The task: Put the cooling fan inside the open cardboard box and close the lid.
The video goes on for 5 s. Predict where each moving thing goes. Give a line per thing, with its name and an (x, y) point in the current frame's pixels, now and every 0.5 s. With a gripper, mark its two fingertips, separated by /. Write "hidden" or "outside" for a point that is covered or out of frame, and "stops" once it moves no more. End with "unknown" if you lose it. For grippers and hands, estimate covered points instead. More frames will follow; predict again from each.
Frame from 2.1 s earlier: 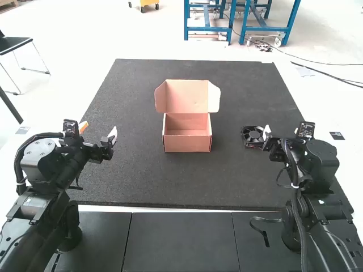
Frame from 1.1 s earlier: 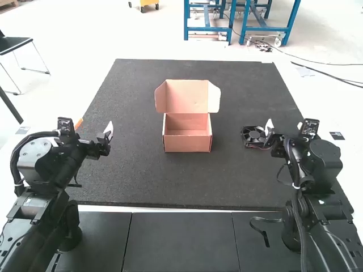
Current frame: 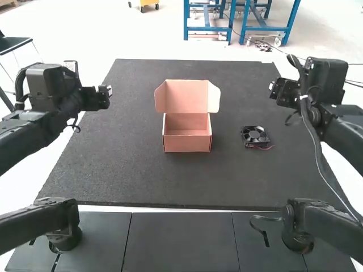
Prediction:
robot's left gripper: (81, 91)/(108, 89) (99, 99)/(123, 97) (121, 115)/(142, 116) (123, 105)/(144, 109) (120, 101)/(141, 108) (121, 109)/(142, 117) (124, 112)/(144, 121) (125, 110)/(144, 119) (125, 109)/(145, 118) stops
robot's right gripper: (274, 86)/(301, 91) (269, 111)/(295, 113) (279, 123)/(305, 123) (271, 120)/(293, 119) (267, 122)/(288, 121) (266, 125)/(286, 125) (265, 131)/(285, 131) (264, 135)/(284, 135) (264, 136)/(279, 136) (265, 137)/(269, 137) (267, 136)/(267, 136)

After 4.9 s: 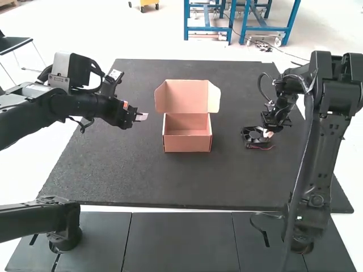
black cooling fan: (256, 137) (262, 105) (239, 119) (216, 129) (191, 133) (185, 130) (179, 128) (181, 124) (185, 119) stops
robot's left gripper: (125, 106)/(144, 115) (122, 103)/(143, 111) (120, 109)/(142, 112) (120, 110)/(142, 114) (120, 110)/(142, 113) (120, 110)/(142, 112) (120, 110)/(142, 112) (120, 108)/(143, 110) (120, 107)/(142, 109) (119, 108)/(142, 110) (121, 117)/(143, 119)
robot's right gripper: (266, 137)/(266, 137) (274, 107)/(274, 107) (253, 121)/(253, 121) (231, 131)/(231, 131) (206, 135)/(206, 135) (194, 130)/(194, 130) (190, 128)/(190, 128) (195, 125)/(195, 125) (197, 120)/(197, 120) (195, 118)/(195, 118) (195, 122)/(195, 122)

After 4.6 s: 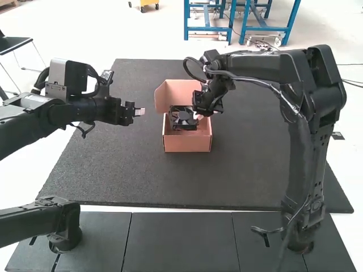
black cooling fan: (183, 118) (184, 120) (185, 122) (185, 125) (185, 128) (185, 132) stops
robot's left gripper: (119, 109)/(142, 111) (121, 116)/(143, 119) (121, 117)/(142, 120) (120, 117)/(142, 120) (120, 115)/(142, 118) (120, 110)/(142, 112) (117, 102)/(141, 103) (120, 96)/(144, 98) (121, 96)/(145, 97) (125, 95)/(148, 96) (131, 94)/(153, 94)
robot's right gripper: (195, 119)/(195, 119) (196, 124)/(196, 124) (198, 124)/(198, 124) (196, 121)/(196, 121) (190, 119)/(201, 120) (188, 108)/(205, 108) (217, 89)/(235, 87) (217, 98)/(235, 96) (214, 104)/(230, 102) (212, 101)/(228, 100) (212, 99)/(228, 98)

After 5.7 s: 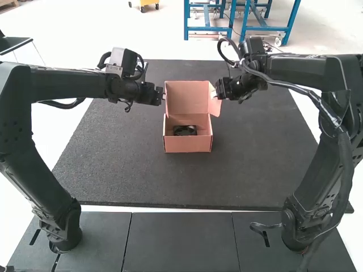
robot's left gripper: (142, 95)/(163, 97) (142, 96)/(163, 97) (142, 96)/(163, 97) (142, 96)/(163, 97) (142, 96)/(163, 97) (142, 98)/(164, 98) (141, 102)/(163, 103) (143, 100)/(165, 101) (119, 97)/(143, 96) (126, 102)/(149, 103) (131, 103)/(154, 105)
robot's right gripper: (213, 97)/(226, 96) (216, 96)/(222, 96) (217, 93)/(220, 93) (217, 94)/(217, 94) (214, 95)/(214, 95) (208, 96)/(208, 96) (209, 103)/(209, 103) (207, 111)/(207, 111) (207, 111)/(207, 111) (207, 105)/(207, 105) (207, 105)/(207, 105)

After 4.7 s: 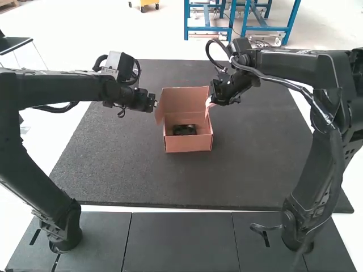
pink cardboard box: (187, 120) (187, 120) (188, 120) (188, 122) (188, 125) (188, 126) (188, 126) (188, 129) (188, 132) stops
robot's left gripper: (130, 102)/(153, 104) (134, 102)/(156, 104) (142, 102)/(164, 103) (140, 107)/(163, 108) (136, 112)/(159, 114) (126, 99)/(149, 100) (137, 92)/(160, 94) (151, 100)/(173, 104) (151, 118)/(173, 122) (151, 127)/(172, 131) (150, 128)/(172, 131)
robot's right gripper: (207, 105)/(207, 105) (207, 105)/(207, 105) (207, 105)/(207, 105) (210, 110)/(210, 110) (212, 120)/(212, 120) (204, 118)/(221, 117) (208, 96)/(227, 94) (213, 89)/(233, 89) (214, 91)/(234, 91) (214, 96)/(234, 96) (214, 97)/(234, 97)

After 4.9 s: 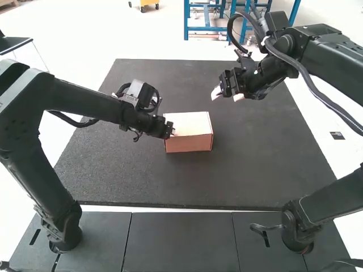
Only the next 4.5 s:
robot's left gripper: (151, 130)/(172, 133) (138, 101)/(161, 102) (123, 102)/(147, 104) (96, 109)/(122, 112) (91, 110)/(118, 118) (91, 118)/(117, 126) (92, 122)/(118, 130) (79, 127)/(106, 130) stops
robot's right gripper: (214, 97)/(234, 97) (215, 93)/(236, 94) (225, 85)/(248, 86) (255, 106)/(279, 107) (254, 123)/(279, 119) (258, 130)/(284, 127) (265, 130)/(292, 131) stops

